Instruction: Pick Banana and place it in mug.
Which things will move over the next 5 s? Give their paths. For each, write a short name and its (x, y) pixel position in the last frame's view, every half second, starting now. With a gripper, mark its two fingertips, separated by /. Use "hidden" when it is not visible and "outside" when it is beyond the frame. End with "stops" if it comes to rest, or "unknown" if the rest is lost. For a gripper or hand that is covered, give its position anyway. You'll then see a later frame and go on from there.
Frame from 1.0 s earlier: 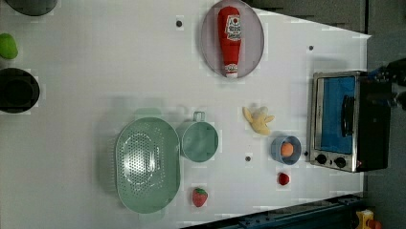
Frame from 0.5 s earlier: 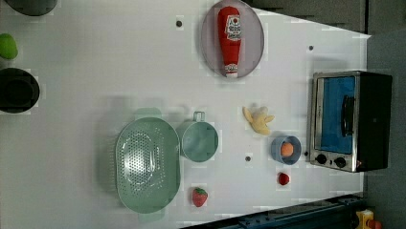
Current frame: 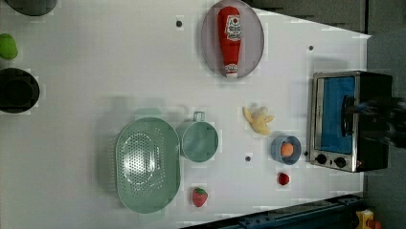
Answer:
yellow peeled toy banana: (259, 120) (259, 120) (259, 120) (259, 120) (256, 121) (266, 122) (277, 123) (279, 127) (280, 133) (254, 142) (216, 142)
black robot gripper: (348, 109)/(362, 133) (285, 122)/(305, 137) (267, 116)/(288, 127) (252, 112)/(271, 122) (242, 116)/(254, 120) (254, 117)/(265, 120) (266, 117)/(275, 121) (268, 120)/(278, 125) (267, 124)/(279, 129) (241, 133)/(253, 139) (207, 134)/(217, 140)

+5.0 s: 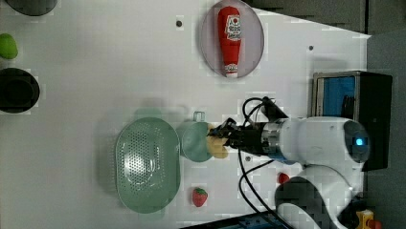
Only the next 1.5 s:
yellow peeled toy banana: (217, 142) (204, 148) (202, 147) (200, 147)
black robot gripper: (207, 133)/(218, 139) (201, 135)/(212, 150) (225, 122)/(244, 142) (239, 114)/(261, 137)

